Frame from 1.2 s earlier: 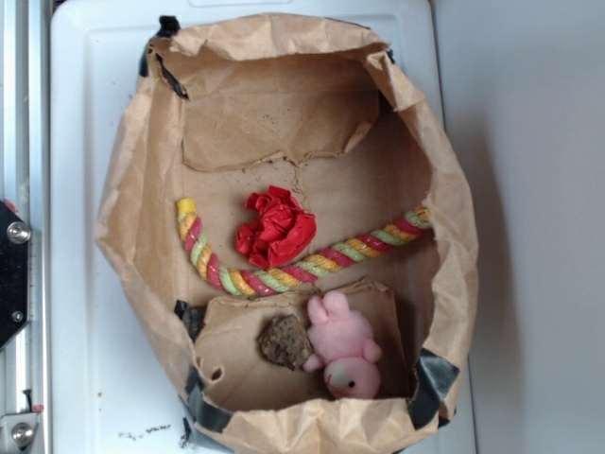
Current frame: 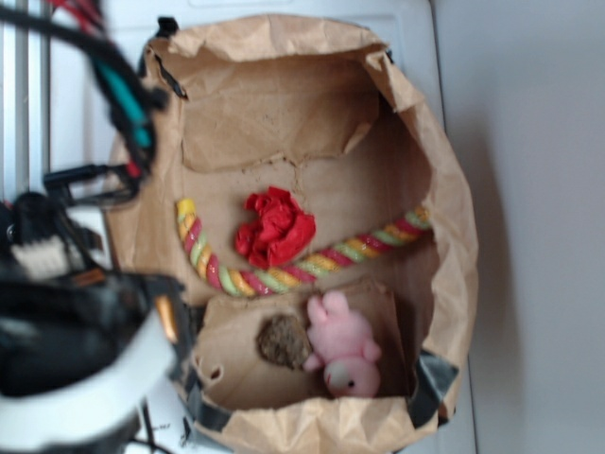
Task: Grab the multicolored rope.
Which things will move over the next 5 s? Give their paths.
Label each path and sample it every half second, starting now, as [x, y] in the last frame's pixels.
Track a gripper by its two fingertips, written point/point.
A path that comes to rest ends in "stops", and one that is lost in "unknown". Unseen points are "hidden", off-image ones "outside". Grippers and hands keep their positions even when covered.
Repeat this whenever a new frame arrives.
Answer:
robot gripper: [142, 276]/[187, 331] [135, 275]/[181, 330] [213, 255]/[235, 314] [298, 217]/[298, 281] [324, 203]/[324, 269] [341, 211]/[342, 273] [347, 216]/[349, 273] [353, 220]/[356, 274] [359, 225]/[363, 274] [359, 236]/[365, 263] [359, 238]/[365, 261]

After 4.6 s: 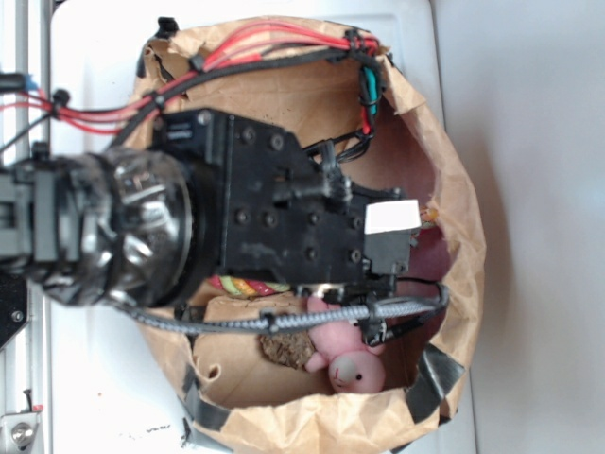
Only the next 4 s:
multicolored rope: [299, 266] [303, 265] [323, 262] [310, 262] [293, 261] [277, 255] [282, 248] [283, 234] [284, 225]
robot gripper: [359, 238]/[365, 261] [363, 238]/[369, 260] [383, 234]/[389, 256] [371, 233]/[376, 255] [352, 227]/[358, 250] [331, 215]/[338, 239] [333, 203]/[338, 231] [335, 189]/[341, 218] [337, 180]/[342, 210]

